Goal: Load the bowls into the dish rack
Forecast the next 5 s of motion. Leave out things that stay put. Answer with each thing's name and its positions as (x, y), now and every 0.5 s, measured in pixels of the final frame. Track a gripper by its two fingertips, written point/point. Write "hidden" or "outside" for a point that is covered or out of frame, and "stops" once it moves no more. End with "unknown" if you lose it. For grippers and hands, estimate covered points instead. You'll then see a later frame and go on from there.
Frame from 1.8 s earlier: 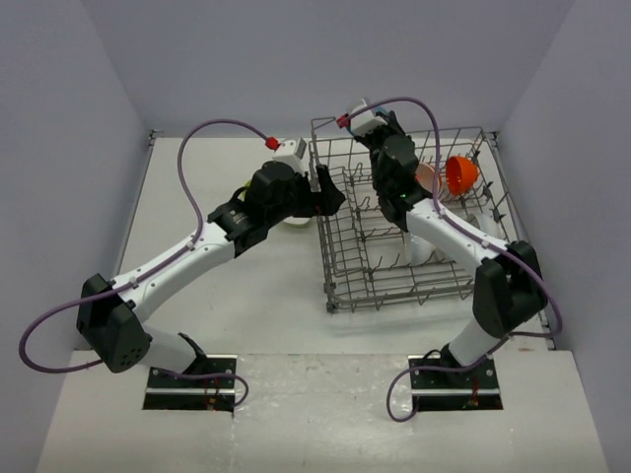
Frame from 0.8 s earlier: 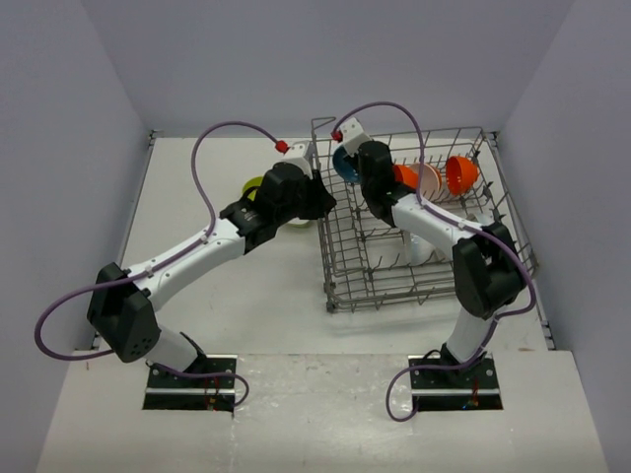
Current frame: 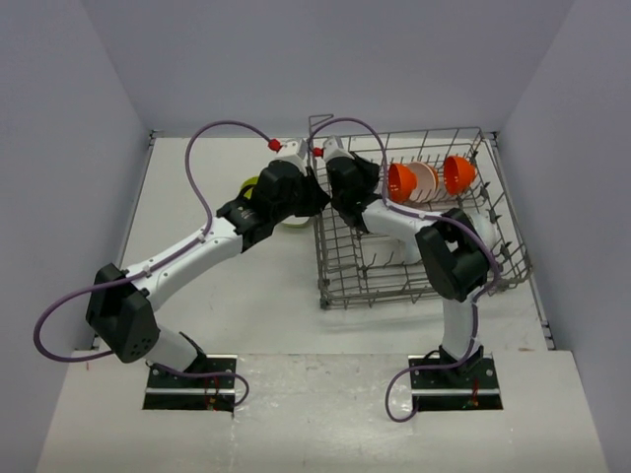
blue round bowl: hidden hidden (333, 179) (333, 187) stops
lime green round bowl: (260, 194) (260, 194) (260, 194) (260, 194) (260, 194) (260, 194) hidden hidden (260, 194) (258, 197) (250, 177)
robot's left gripper: (325, 199)/(329, 198) (323, 197)/(327, 197) (323, 197)/(328, 197) (324, 197)/(328, 197) (324, 197)/(328, 197) (324, 197)/(328, 197) (319, 197)/(329, 196) (268, 186)/(302, 180) (219, 216)/(247, 200) (246, 210)/(249, 209) (237, 196)/(238, 195)
robot's right gripper: (374, 166)/(376, 165) (374, 171)/(376, 170) (355, 171)/(357, 170) (351, 186)/(353, 186) (343, 188)/(349, 188) (329, 184)/(344, 183) (342, 178)/(374, 179) (388, 176)/(427, 181) (400, 198)/(438, 204) (403, 200)/(442, 205) (395, 207)/(433, 207)

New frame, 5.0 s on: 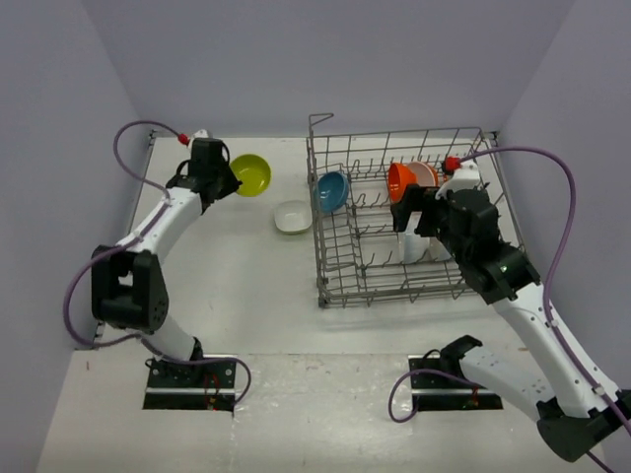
lime green round bowl: (249, 175) (327, 185) (349, 182) (360, 181) (365, 184) (347, 214) (342, 227) (338, 233) stops
green and white square bowl: (293, 217) (293, 217) (293, 217) (293, 217) (293, 217) (293, 217) (293, 217) (293, 217) (293, 217) (292, 215) (281, 197)
robot's left gripper: (236, 186)/(236, 185) (317, 175)/(317, 175) (332, 176)/(332, 176) (323, 175)/(359, 180) (282, 166)/(320, 164) (225, 192)/(257, 180) (238, 206)/(268, 195) (247, 216)/(276, 206) (257, 223)/(282, 214) (279, 218)/(280, 217) (265, 194)/(265, 194)
robot's right gripper: (393, 206)/(431, 205) (367, 205)/(397, 189) (358, 187)/(382, 184) (382, 183)/(382, 183) (391, 184)/(391, 184) (365, 212)/(365, 212) (361, 225)/(362, 225) (346, 225)/(360, 221) (348, 197)/(385, 192) (384, 205)/(423, 208) (378, 215)/(415, 207)

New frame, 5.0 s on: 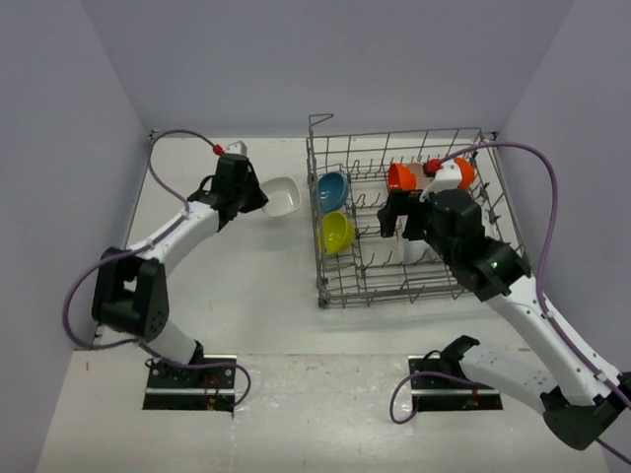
green and white square bowl: (280, 197) (302, 199) (305, 234) (303, 242) (300, 238) (322, 214) (357, 221) (369, 249) (362, 253) (354, 256) (352, 257)
robot's left gripper: (266, 199)/(266, 199) (292, 195)/(292, 195) (297, 232)/(297, 232) (297, 237)/(297, 237) (287, 241)/(296, 244) (260, 181)/(294, 189) (282, 173)/(313, 181) (297, 181)/(326, 190) (306, 188)/(332, 194) (310, 198)/(333, 201) (318, 198)/(335, 200)
robot's right gripper: (380, 212)/(418, 208) (356, 242)/(359, 194) (351, 263)/(329, 228) (330, 279)/(309, 253) (305, 275)/(303, 273) (316, 225)/(316, 223) (365, 218)/(365, 217) (362, 241)/(362, 242) (346, 247)/(346, 248) (342, 247)/(343, 247) (342, 244)/(343, 245)

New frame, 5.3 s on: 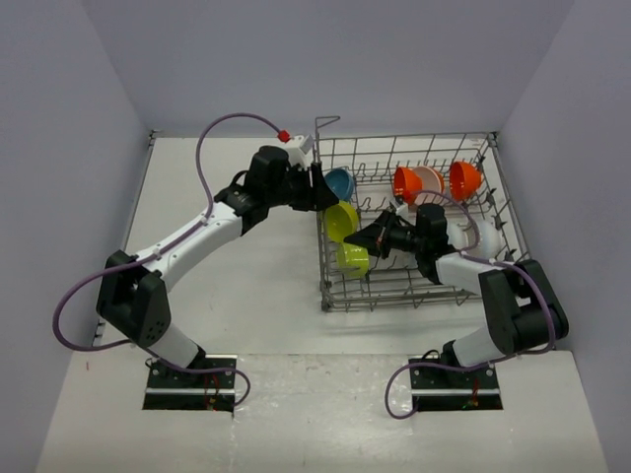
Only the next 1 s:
blue round bowl: (338, 185) (345, 176) (345, 174)
robot's right gripper: (346, 240)/(346, 242) (348, 235)/(350, 240) (346, 211)/(354, 217)

